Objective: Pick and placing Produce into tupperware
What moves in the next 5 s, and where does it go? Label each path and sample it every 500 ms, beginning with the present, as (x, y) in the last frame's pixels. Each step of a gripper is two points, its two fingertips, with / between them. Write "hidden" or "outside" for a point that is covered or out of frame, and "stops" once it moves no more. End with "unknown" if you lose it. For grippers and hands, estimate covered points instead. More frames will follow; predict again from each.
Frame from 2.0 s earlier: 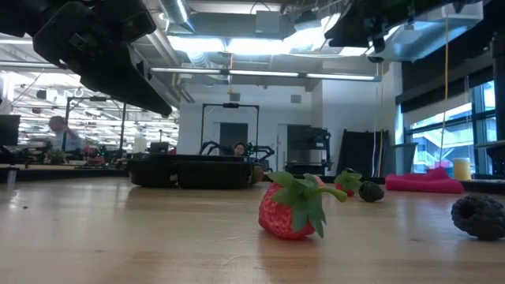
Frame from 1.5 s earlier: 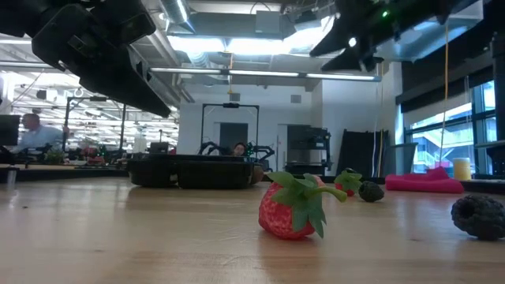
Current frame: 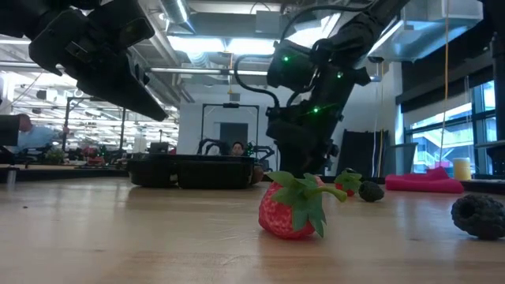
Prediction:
dark blackberry: hidden hidden (291, 172) (260, 136) (221, 102) (197, 82) hidden hidden hidden hidden hidden
robot's left gripper: (164, 118)/(164, 118) (165, 119)/(163, 118) (165, 119)/(163, 117) (171, 114)/(167, 110) (181, 113)/(174, 106) (196, 93)/(192, 77) (201, 94)/(200, 81) (206, 79)/(202, 65) (205, 82)/(202, 69) (205, 82)/(202, 70) (204, 79)/(202, 73)
robot's right gripper: (278, 191)/(293, 191) (282, 193)/(289, 193) (289, 190)/(289, 190) (258, 137)/(258, 137) (222, 105)/(222, 105) (206, 86)/(206, 86) (203, 80)/(203, 80) stops

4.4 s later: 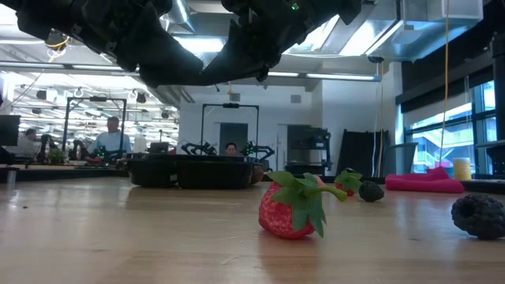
robot's left gripper: (205, 82)/(202, 69) (204, 79)/(203, 73) (204, 78)/(202, 73) (204, 78)/(203, 73) (177, 102)/(176, 99) (148, 132)/(152, 130) stops
robot's right gripper: (201, 78)/(201, 78) (203, 81)/(203, 81) (203, 81)/(203, 81) (205, 83)/(206, 86) (251, 134)/(257, 140) (247, 134)/(255, 140) (273, 144)/(279, 147) (314, 154)/(313, 147) (316, 155)/(314, 149) (316, 165)/(313, 161) (313, 192)/(312, 186)

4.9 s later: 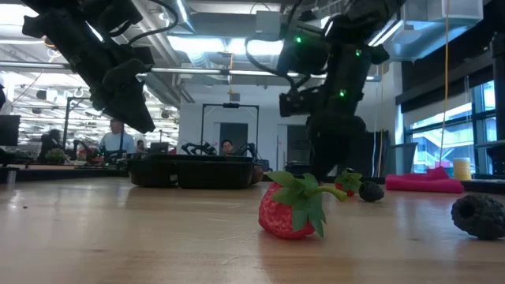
red strawberry: (315, 183) hidden (295, 163) (236, 108) (229, 133) hidden hidden hidden hidden hidden hidden
robot's right gripper: (310, 187)/(309, 182) (313, 192)/(313, 189) (299, 176)/(299, 176) (227, 100)/(229, 103) (224, 146)/(228, 148) (240, 146)/(248, 150) (342, 145)/(338, 144) (381, 184)/(368, 177) (384, 197)/(369, 189) (374, 197)/(361, 188) (346, 193)/(339, 186)

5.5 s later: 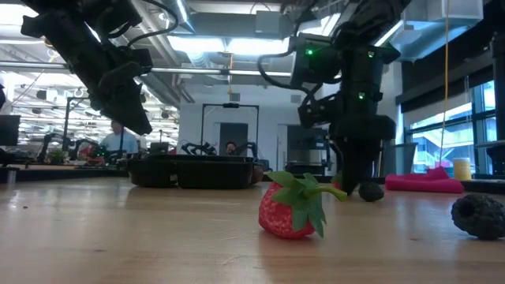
strawberry with green leaves: (344, 184) (346, 182) (296, 151) (246, 120) (227, 125) hidden hidden hidden hidden hidden hidden
dark blackberry: (371, 192) (371, 192) (371, 192) (371, 192) (371, 192) (371, 192) (371, 192) (374, 192) (384, 192) stops
robot's right gripper: (344, 194)/(340, 190) (346, 202)/(344, 199) (332, 192)/(330, 190) (226, 105)/(230, 108) (218, 138)/(224, 140) (221, 142)/(228, 144) (246, 145)/(250, 149) (361, 191)/(342, 186) (377, 205)/(361, 199) (396, 202)/(379, 196) (392, 202)/(380, 199)

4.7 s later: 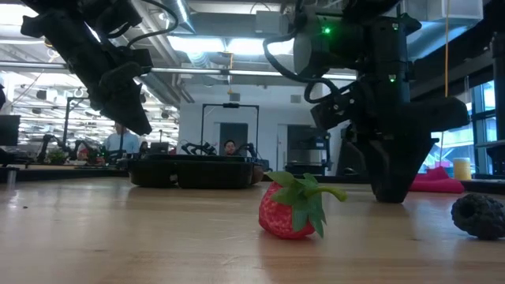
dark blackberry: (387, 192) (387, 192) (285, 128) (199, 84) (164, 119) (144, 142) hidden hidden hidden hidden hidden
robot's left gripper: (143, 134)/(149, 132) (143, 134)/(149, 132) (143, 134)/(149, 132) (143, 135)/(148, 133) (151, 104)/(155, 99) (150, 104)/(154, 98) (150, 104)/(153, 99) (142, 52)/(139, 40) (114, 37)/(102, 21) (113, 44)/(101, 30) (113, 44)/(101, 30)
robot's right gripper: (394, 202)/(378, 196) (391, 201)/(383, 199) (328, 169)/(324, 170) (183, 75)/(185, 79) (153, 119)/(158, 122) (145, 145)/(153, 146) (154, 146)/(162, 146) (209, 85)/(214, 88) (302, 63)/(303, 70) (451, 109)/(452, 123) outside

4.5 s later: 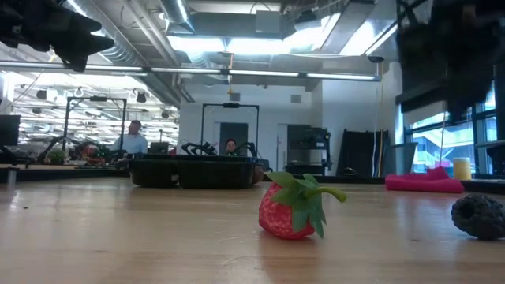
red strawberry: hidden hidden hidden hidden hidden hidden hidden hidden hidden (282, 88) (240, 115)
robot's right gripper: (451, 109)/(452, 123) outside outside outside outside outside outside outside outside (313, 116)/(315, 126) (214, 97)/(222, 104)

